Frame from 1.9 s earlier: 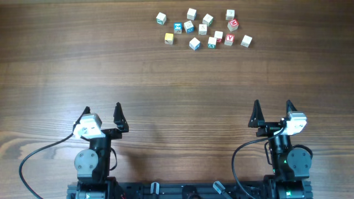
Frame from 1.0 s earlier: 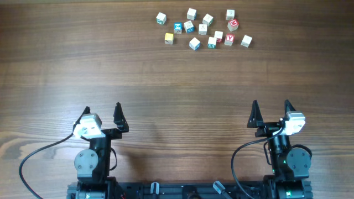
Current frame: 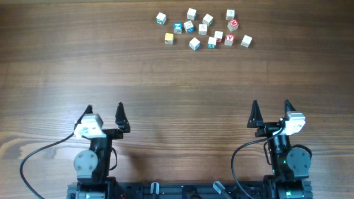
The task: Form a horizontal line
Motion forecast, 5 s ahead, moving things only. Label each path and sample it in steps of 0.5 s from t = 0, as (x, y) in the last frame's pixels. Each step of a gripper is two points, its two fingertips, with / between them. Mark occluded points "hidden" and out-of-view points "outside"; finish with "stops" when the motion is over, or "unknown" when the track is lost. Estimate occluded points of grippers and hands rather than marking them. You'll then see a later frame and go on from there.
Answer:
robot's left gripper: (91, 106)/(120, 103) (96, 81)/(129, 90) (110, 28)/(142, 39) (136, 13)/(165, 21) (151, 29)/(178, 35) (158, 25)/(182, 30) (158, 34)/(180, 38) (172, 41)/(176, 42) (169, 32)/(187, 33) (172, 35)/(180, 34) (160, 70)/(166, 70)

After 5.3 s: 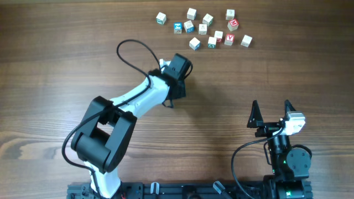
robot's left gripper: (171, 91)/(176, 90) (162, 95)/(174, 93) (157, 97)/(175, 94) (164, 95)/(170, 94) (161, 92)/(175, 93) (159, 81)/(178, 81) (111, 70)/(142, 63) (110, 72)/(142, 66) stops
robot's right gripper: (255, 101)/(285, 100) (255, 101)/(285, 100) (255, 101)/(285, 100) (255, 101)/(285, 100) (255, 101)/(285, 100) (255, 101)/(285, 100) (252, 101)/(264, 104) (249, 84)/(266, 92) (230, 55)/(247, 64) (227, 32)/(247, 41) (201, 38)/(222, 43)

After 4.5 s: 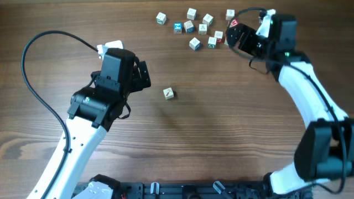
white block with green letter: (212, 43) hidden hidden (205, 70) (186, 90) (181, 94) stops
white block with red side: (218, 36) hidden hidden (218, 36) (218, 36) hidden hidden hidden hidden hidden (187, 83)
robot's left gripper: (110, 74)/(141, 68) (110, 74)/(141, 68) (110, 74)/(141, 68) (110, 76)/(141, 70) (109, 78)/(141, 72) (109, 78)/(141, 72) (109, 78)/(141, 72) (109, 78)/(141, 72) (109, 77)/(141, 72) (125, 82)/(141, 79) (131, 106)/(149, 97)
robot's right gripper: (227, 32)/(247, 41) (201, 38)/(222, 43) (209, 41)/(216, 44) (205, 66)/(211, 66) (183, 86)/(190, 85) (179, 83)/(193, 83) (200, 25)/(220, 30) (207, 26)/(225, 33) (215, 37)/(222, 40) (218, 52)/(225, 54) (200, 83)/(206, 82)

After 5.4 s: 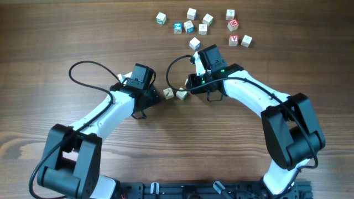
robot's left gripper: (130, 108)/(152, 98) (130, 108)/(152, 97) (141, 102)/(141, 101) (119, 108)/(119, 108) (119, 108)/(120, 108) (119, 109)/(121, 107) (119, 108)/(120, 107) (120, 108)/(120, 108) (119, 108)/(120, 108) (114, 112)/(114, 112) (95, 115)/(96, 115)
robot's right gripper: (188, 86)/(194, 85) (186, 89)/(200, 87) (199, 92)/(200, 92) (180, 99)/(180, 99) (176, 100)/(176, 100) (176, 95)/(177, 95) (175, 91)/(175, 91) (165, 83)/(165, 83) (170, 86)/(170, 86) (159, 88)/(159, 88) (165, 93)/(165, 93)

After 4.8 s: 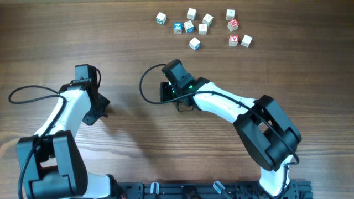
robot's left gripper: (96, 115)/(96, 115) (95, 116)/(96, 115) (115, 103)/(116, 102) (156, 96)/(158, 95) (163, 95)/(164, 94) (167, 97)/(167, 96) (168, 95)/(168, 94) (170, 94)/(170, 93) (169, 92)/(170, 92) (167, 94)/(167, 93) (140, 93)/(140, 93)
robot's right gripper: (165, 93)/(165, 93) (169, 90)/(169, 90) (197, 73)/(197, 73) (217, 85)/(217, 85) (211, 84)/(211, 84) (204, 89)/(204, 89) (198, 90)/(198, 90) (197, 90)/(197, 90) (197, 93)/(197, 93) (196, 91)/(197, 91) (224, 86)/(225, 86)

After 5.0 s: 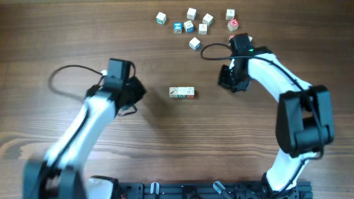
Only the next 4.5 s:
robot's left gripper: (140, 93)/(140, 93) (85, 129)/(111, 113) (86, 135)/(111, 119) stops
robot's right gripper: (224, 86)/(225, 86) (259, 89)/(260, 89) (274, 140)/(303, 150) (276, 121)/(312, 125) (265, 103)/(303, 96) (260, 103)/(301, 93) (254, 101)/(290, 92) (248, 105)/(279, 98) stops

